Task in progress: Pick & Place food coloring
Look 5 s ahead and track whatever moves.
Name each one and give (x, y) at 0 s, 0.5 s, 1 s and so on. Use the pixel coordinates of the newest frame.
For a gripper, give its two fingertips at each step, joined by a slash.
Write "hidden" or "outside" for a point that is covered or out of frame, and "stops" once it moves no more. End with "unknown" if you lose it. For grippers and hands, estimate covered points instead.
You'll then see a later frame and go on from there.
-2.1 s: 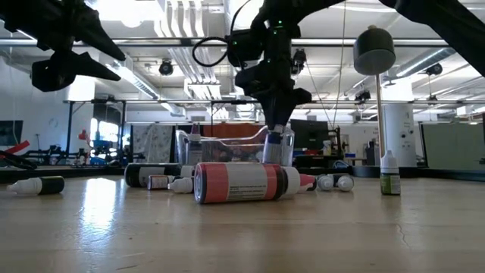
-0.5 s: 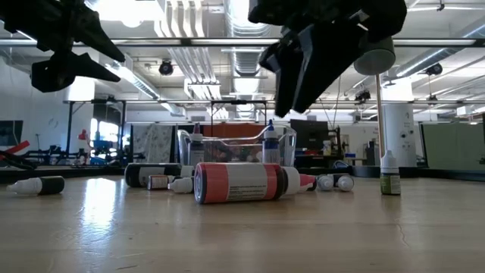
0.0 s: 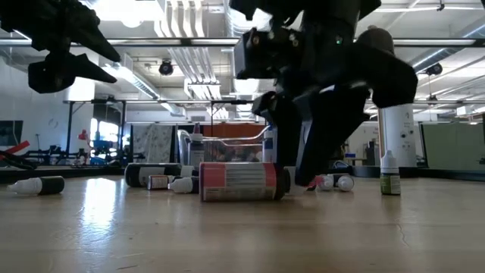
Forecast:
large pink food coloring bottle: (257, 182) (267, 181) (329, 139) (399, 80) hidden hidden hidden hidden hidden hidden hidden
robot's right gripper: (300, 182)/(281, 177) (298, 183)/(286, 181) (327, 104)/(321, 109) outside outside outside outside outside (456, 70)/outside outside outside

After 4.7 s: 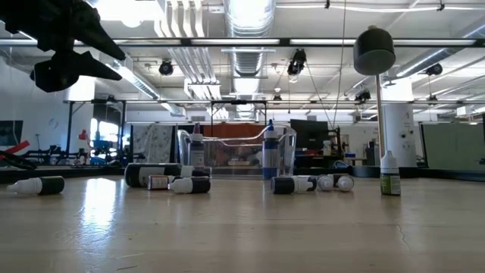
large pink food coloring bottle: hidden hidden hidden hidden hidden (339, 52) (283, 72) (271, 114) (276, 134) (278, 147) (277, 149)
robot's right gripper: outside outside outside outside outside (344, 28)/(353, 32) (286, 58)/(293, 62) (273, 98)/(280, 99) (273, 126)/(280, 128) (277, 130)/(285, 132) (272, 129)/(284, 131)

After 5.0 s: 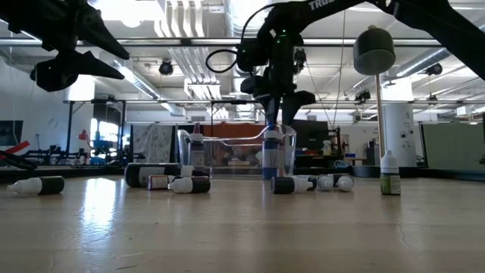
large black food coloring bottle: (163, 175) (163, 175) (163, 175) (163, 175) (163, 175) (163, 175) (163, 175) (164, 175) (171, 175) (178, 174) (195, 165)
robot's left gripper: (123, 70)/(129, 57) (123, 71)/(129, 57) (125, 78)/(130, 66) (125, 80)/(131, 67) (124, 93)/(131, 82) (106, 147)/(114, 138) (112, 163)/(120, 152) (126, 162)/(134, 151) (141, 165)/(149, 154) (144, 171)/(153, 160) (152, 162)/(161, 151)
robot's right gripper: (272, 129)/(284, 131) (263, 82)/(271, 85) (259, 56)/(265, 60) (185, 35)/(194, 48) (194, 103)/(201, 108) (196, 132)/(203, 135) (195, 160)/(202, 160) (192, 172)/(198, 171) (185, 165)/(193, 165) (189, 175)/(197, 173) (201, 177)/(205, 176)

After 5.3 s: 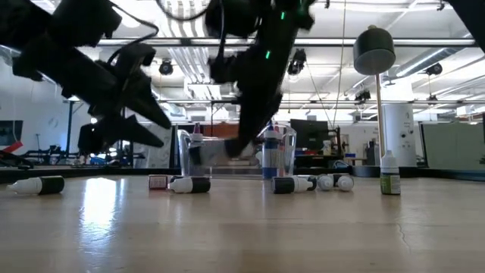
large black food coloring bottle: (221, 152) (359, 135) (453, 129) hidden hidden hidden hidden hidden hidden hidden hidden
robot's left gripper: (164, 140)/(171, 128) (169, 126)/(175, 114) (169, 126)/(174, 114) stops
robot's right gripper: (242, 145)/(244, 146) (377, 113)/(378, 117) (475, 101)/(475, 103) outside outside outside outside outside outside outside (428, 76)/(441, 80)

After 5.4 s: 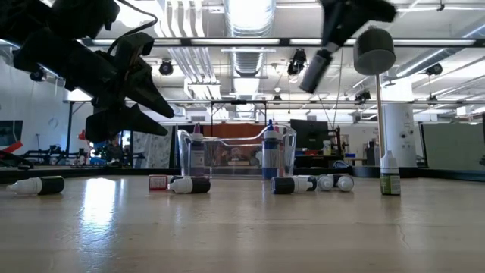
large black food coloring bottle: (318, 67) (280, 88) (269, 133) (272, 144) (271, 149) hidden hidden hidden hidden hidden hidden
small red food coloring bottle: (161, 182) (161, 182) (161, 182) (161, 182) (161, 182) (161, 182) (161, 182) (161, 182) (167, 172) (198, 135) (239, 154)
robot's left gripper: (168, 128)/(174, 116) (160, 138)/(167, 125) (148, 150)/(156, 140) (144, 154)/(152, 144) (145, 153)/(152, 144) (141, 157)/(148, 148) (159, 143)/(158, 140) (168, 171)/(166, 171) (168, 200)/(169, 204) (211, 99)/(212, 99) (224, 86)/(231, 82)
robot's right gripper: (323, 48)/(331, 51) (282, 73)/(289, 74) (269, 116)/(276, 117) (276, 135)/(284, 136) (273, 137)/(287, 138) (271, 89)/(284, 92) (287, 51)/(299, 54) (332, 52)/(347, 54) (351, 60)/(364, 60) (355, 64)/(365, 62) (352, 53)/(361, 54)

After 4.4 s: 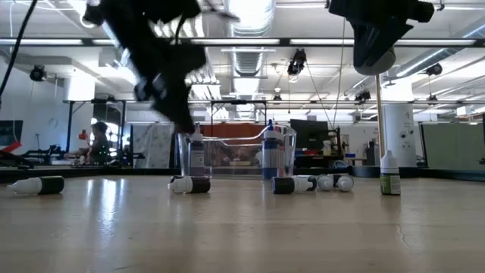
small red food coloring bottle: (188, 130) (239, 152) (240, 164) (240, 172) stops
small green food coloring bottle: (390, 174) (390, 174) (390, 174) (390, 174) (390, 174) (390, 174) (390, 174) (390, 174) (372, 162) (292, 105) (246, 77)
robot's left gripper: (193, 135)/(193, 135) (226, 81)/(232, 78) (158, 82)/(159, 78) (79, 131)/(83, 125) (87, 131)/(91, 125) (97, 128)/(101, 123) (99, 127)/(104, 121) stops
robot's right gripper: (356, 66)/(366, 65) (351, 54)/(359, 55) (354, 52)/(362, 54) (390, 86)/(386, 92) (436, 130)/(418, 136) (415, 164)/(401, 162) (396, 176)/(388, 173) (384, 179)/(380, 177) (383, 180)/(382, 180) (268, 81)/(271, 84) (239, 71)/(246, 76)

